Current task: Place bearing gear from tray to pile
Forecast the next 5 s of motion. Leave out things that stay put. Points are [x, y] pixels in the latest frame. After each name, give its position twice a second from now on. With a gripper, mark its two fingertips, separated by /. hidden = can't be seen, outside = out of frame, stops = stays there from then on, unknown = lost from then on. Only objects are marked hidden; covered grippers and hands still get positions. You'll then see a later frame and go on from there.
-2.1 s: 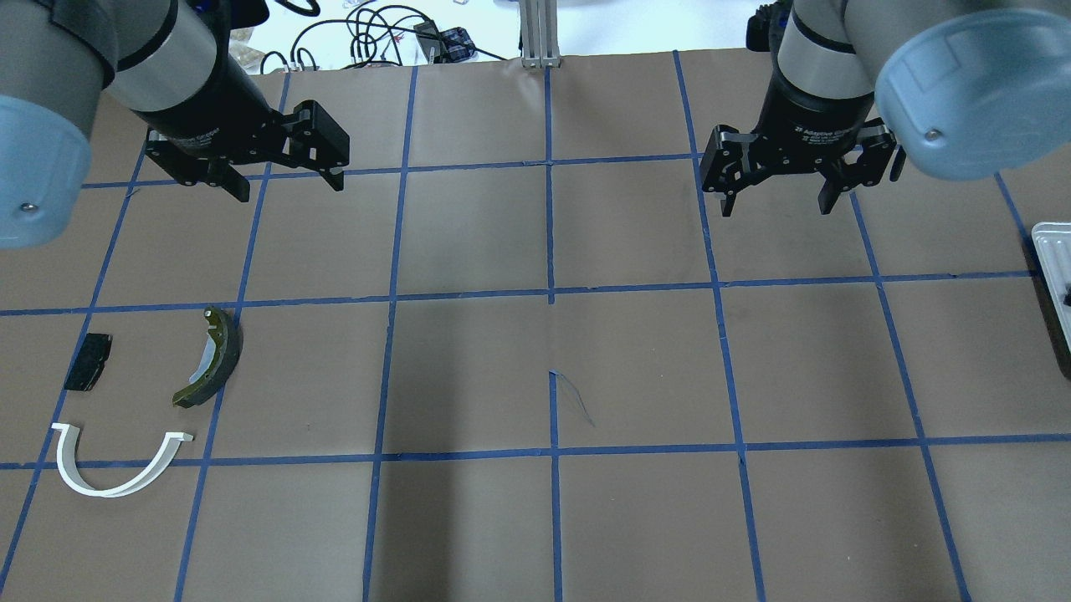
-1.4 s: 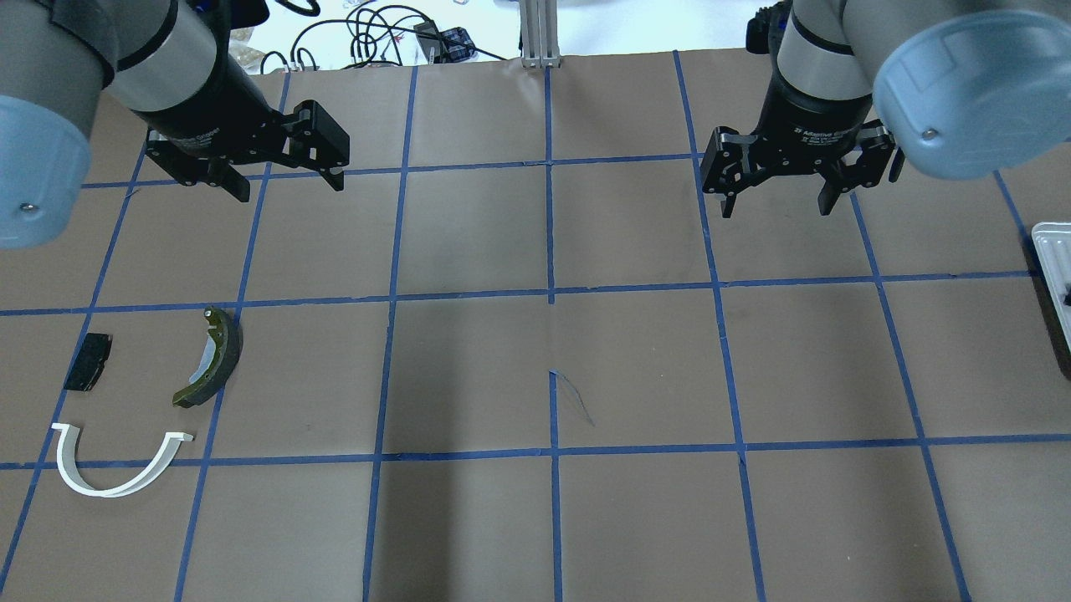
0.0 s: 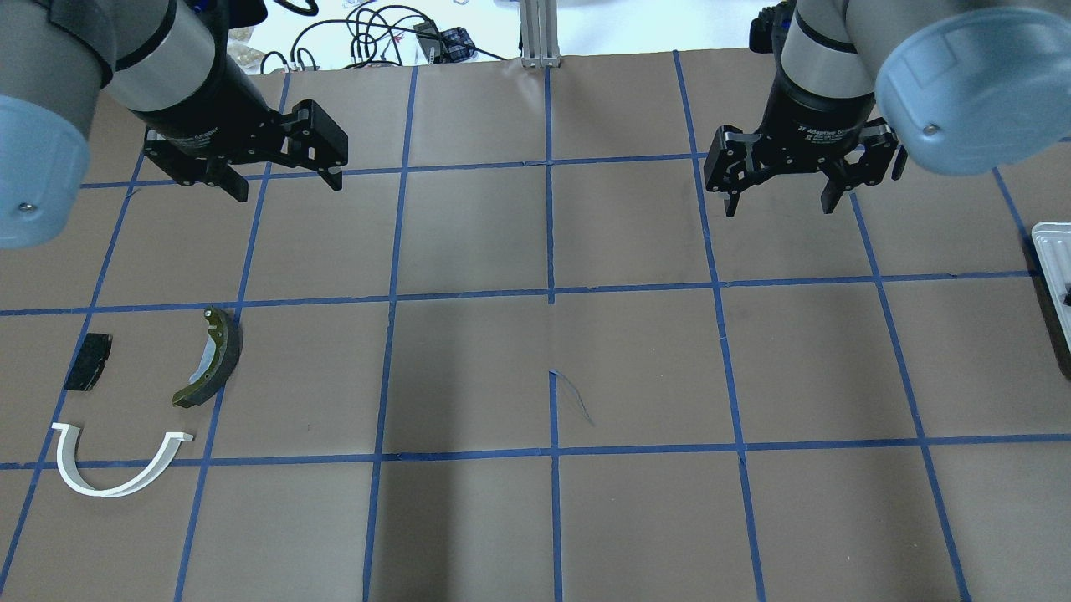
robot's right gripper: [732, 211]/[822, 208] [779, 200]/[867, 197] [914, 191]/[1000, 196] [1031, 205]/outside [1069, 234]/outside [1062, 251]/outside [1069, 262]/outside [1069, 268]/outside [1066, 273]/outside [1065, 275]/outside [1066, 276]/outside

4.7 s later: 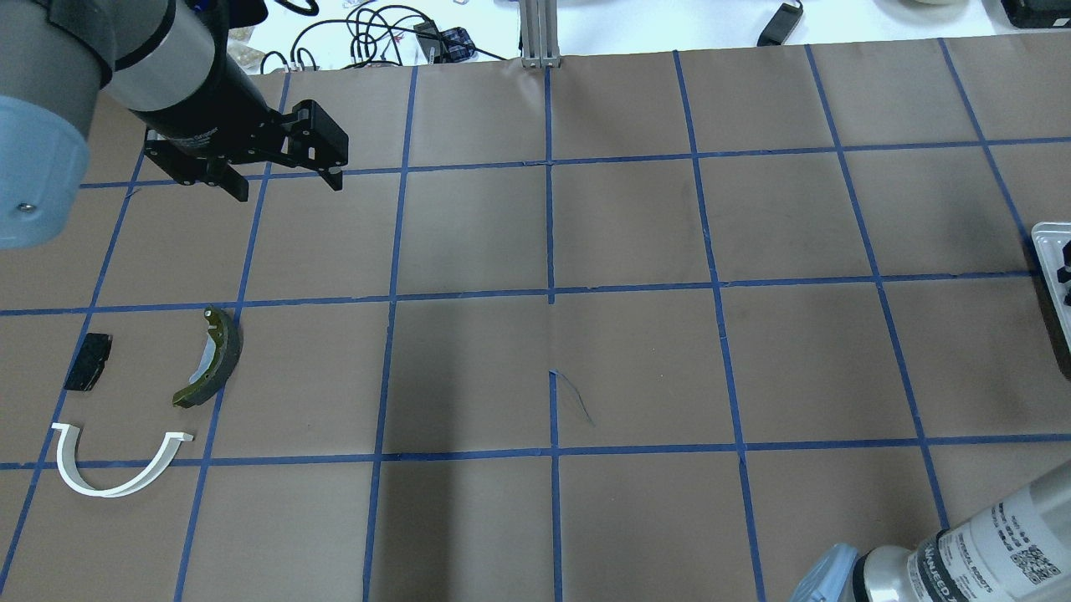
small black bearing gear: hidden hidden hidden hidden hidden [949, 231] [728, 245] [589, 299] [545, 329] [529, 343] [529, 343]
robot's left gripper: [251, 193]/[336, 183] [250, 193]/[335, 182] [250, 193]/[335, 182] [250, 193]/[335, 182] [250, 193]/[335, 182] [250, 193]/[335, 182] [251, 193]/[336, 182] [251, 193]/[336, 182] [253, 194]/[338, 183] [276, 227]/[357, 217] [365, 320]/[435, 312]
robot's right gripper: [1066, 275]/outside [1066, 277]/outside [1066, 280]/outside outside outside [948, 218]/[965, 218] [719, 242]/[736, 240] [560, 311]/[576, 310] [521, 328]/[543, 327] [536, 281]/[597, 275] [719, 242]/[784, 233]

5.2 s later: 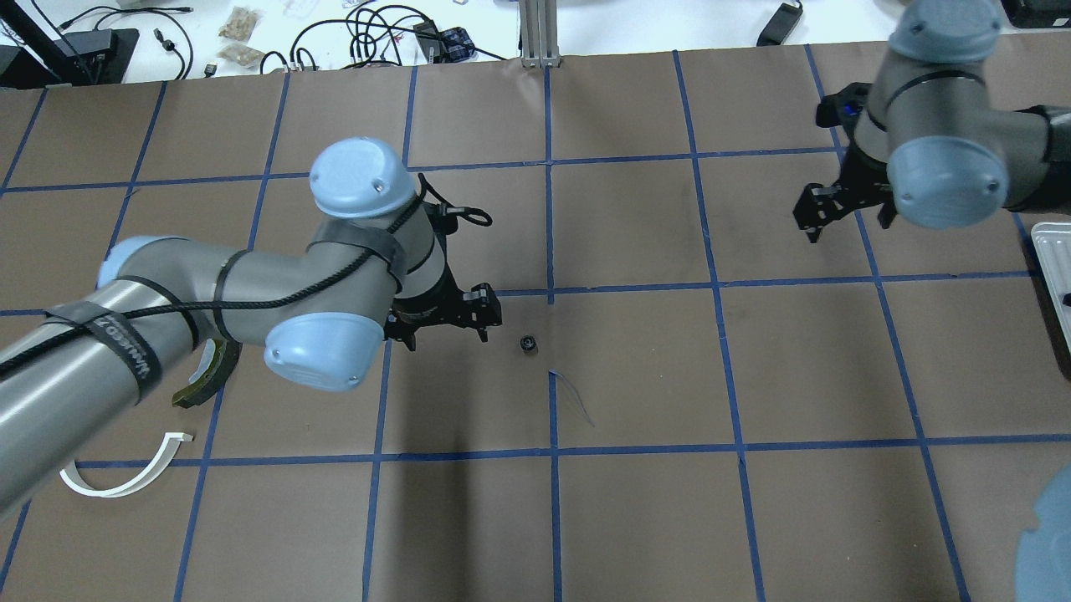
small black bearing gear: [529, 343] [529, 343] [529, 343] [529, 343] [528, 341] [521, 330] [438, 281] [301, 264] [191, 292] [157, 316] [148, 330]
small black bearing gear: [1068, 299] [1068, 299] [1068, 299] [1068, 299] [1068, 299] [1068, 299] [1068, 299] [1068, 299] [1068, 299] [1069, 284] [958, 254]
robot's left gripper: [414, 342]/[479, 333] [470, 349]/[530, 340] [491, 343]/[550, 336] [497, 345]/[551, 338] [510, 345]/[538, 342] [515, 331]/[531, 329] [439, 279]/[455, 276] [295, 263]/[313, 261] [177, 286]/[194, 285] [150, 321]/[165, 321] [142, 331]/[157, 330]
robot's right gripper: [812, 237]/[879, 225] [1003, 260]/[1064, 241] [1064, 287]/outside outside [1067, 305]/outside outside outside outside outside outside [954, 250]/[969, 245]

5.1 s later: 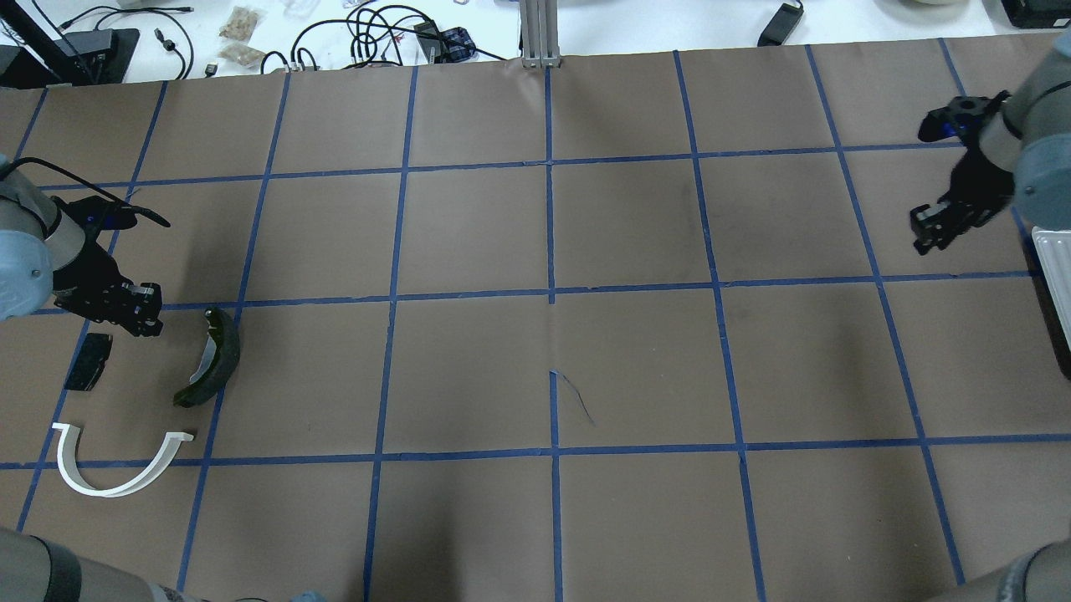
small black bearing gear: [146, 331] [158, 348] [159, 350] [159, 350] [159, 350] [159, 350] hidden hidden hidden hidden hidden
small black bearing gear: [924, 247] [717, 285] [579, 333] [541, 350] [529, 351] [529, 351] [529, 351] [529, 351] [529, 351] [530, 350] [524, 343]
robot's left gripper: [142, 331]/[157, 330] [124, 324]/[172, 323] [151, 309]/[211, 307] [169, 308]/[230, 305] [183, 306]/[244, 300] [281, 294]/[344, 289] [432, 311]/[495, 310] [495, 343]/[555, 340] [505, 347]/[561, 343] [519, 350]/[547, 348] [526, 342]/[541, 340]
robot's right gripper: [917, 249]/[932, 244] [709, 284]/[726, 282] [555, 347]/[572, 348] [524, 359]/[540, 360] [531, 305]/[585, 306] [608, 252]/[678, 253] [669, 199]/[755, 205] [731, 178]/[824, 180] [740, 177]/[832, 176] [748, 188]/[841, 175] [761, 195]/[855, 179]

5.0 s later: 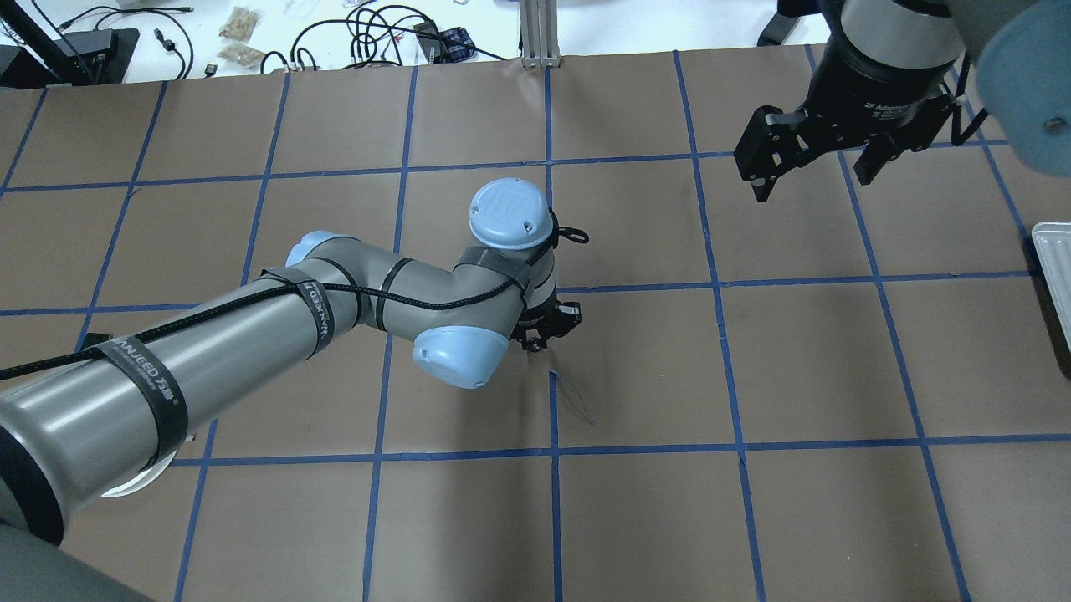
small black bearing gear: [534, 344] [420, 323] [307, 301] [189, 300] [124, 320] [120, 332] [122, 340] stops
robot's left gripper: [526, 344]/[541, 343] [461, 302]/[477, 301] [310, 283]/[326, 284] [180, 298]/[195, 299] [115, 317]/[128, 318] [113, 331]/[126, 333] [91, 313]/[141, 321] [141, 277]/[199, 281] [218, 215]/[291, 216] [265, 164]/[350, 168] [267, 200]/[353, 200]
robot's right gripper: [760, 195]/[854, 180] [764, 200]/[860, 186] [768, 201]/[865, 187] [769, 202]/[866, 189] [768, 205]/[866, 194] [768, 208]/[866, 198] [768, 208]/[866, 198] [768, 208]/[865, 197] [768, 205]/[865, 194] [757, 184]/[855, 178] [756, 186]/[854, 183]

